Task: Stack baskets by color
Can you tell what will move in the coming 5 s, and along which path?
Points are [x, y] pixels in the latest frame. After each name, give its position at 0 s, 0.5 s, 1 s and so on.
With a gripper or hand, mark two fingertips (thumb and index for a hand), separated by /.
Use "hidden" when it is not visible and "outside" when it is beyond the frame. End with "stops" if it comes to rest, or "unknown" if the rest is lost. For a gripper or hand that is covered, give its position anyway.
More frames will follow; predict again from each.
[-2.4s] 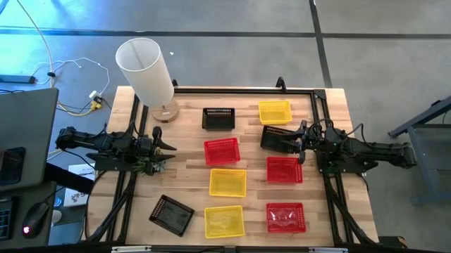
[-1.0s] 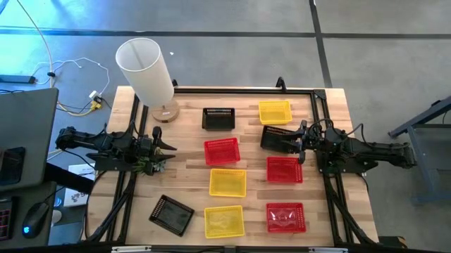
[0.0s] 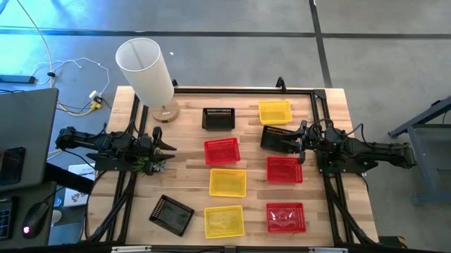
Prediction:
black plastic basket: [172, 215] [172, 215] [172, 215] [172, 215] [172, 215] [172, 215] [172, 215] [176, 211] [184, 197] [192, 167] [210, 124]
robot's left gripper: [177, 151]/[176, 156] [175, 149]/[173, 154] [180, 156]/[179, 162] [180, 175]/[178, 180] [176, 187]/[174, 192] [173, 194]/[171, 199] [171, 196]/[170, 201] [172, 195]/[172, 197] [176, 187]/[176, 187] [182, 158]/[182, 158] [198, 111]/[198, 111]

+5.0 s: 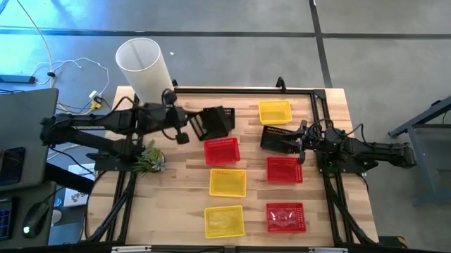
black plastic basket: [210, 124] [216, 111] [223, 99] [224, 103] [221, 113] [218, 117] [218, 120] stops
human hand: outside outside [161, 250]/[163, 243] [166, 250]/[171, 242] [167, 251]/[171, 244] [165, 251]/[169, 246] [168, 251]/[172, 243] [168, 250]/[173, 242] [170, 250]/[176, 241] outside outside
robot's left gripper: [198, 111]/[198, 111] [203, 83]/[203, 83] [212, 77]/[212, 77] [213, 93]/[213, 93] [209, 104]/[209, 104] [206, 106]/[206, 106] [208, 108]/[208, 108] [208, 108]/[208, 109] [209, 102]/[209, 107] [212, 110]/[212, 115] [206, 134]/[206, 137]

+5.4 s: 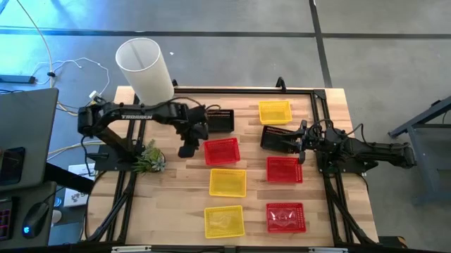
yellow plastic basket: [228, 183] [228, 183] [228, 183] [228, 183] [228, 183] [228, 183] [228, 183] [228, 183] [230, 181] [236, 173] [242, 164]
robot's left gripper: [198, 146]/[197, 149] [196, 147]/[196, 150] [196, 157]/[195, 160] [195, 161]/[195, 164] [196, 152]/[196, 155] stops
robot's right gripper: [280, 141]/[281, 136] [284, 135]/[283, 131] [291, 125]/[290, 121] [269, 129]/[270, 125] [252, 151]/[253, 147] [239, 167]/[238, 161] [237, 173]/[237, 167] [237, 176]/[237, 171] [238, 176]/[239, 173] [243, 175]/[243, 175] [249, 162]/[249, 162]

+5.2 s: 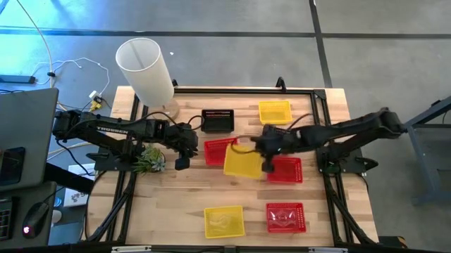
yellow plastic basket: [244, 161] [259, 123] [270, 108] [276, 105] [276, 107] [276, 109] [277, 110] [278, 109] [278, 109] [277, 107] [276, 105]
robot's right gripper: [253, 149]/[253, 149] [272, 111]/[272, 111] [283, 98]/[283, 98] [286, 97]/[286, 97] [283, 99]/[283, 99] [284, 101]/[284, 101] [285, 104]/[285, 104] [287, 102]/[287, 102] [287, 102]/[288, 98] [287, 101]/[287, 100] [286, 96]/[286, 96]

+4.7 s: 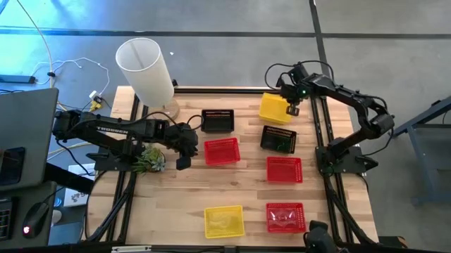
robot's right gripper: [286, 101]/[286, 101] [288, 98]/[288, 98] [288, 103]/[288, 103] [287, 102]/[287, 102] [288, 105]/[289, 103] [290, 105]/[291, 102] [289, 119]/[290, 116] [289, 139]/[290, 137] [282, 151]/[283, 148] [280, 152]/[282, 147] [277, 154]/[278, 149]

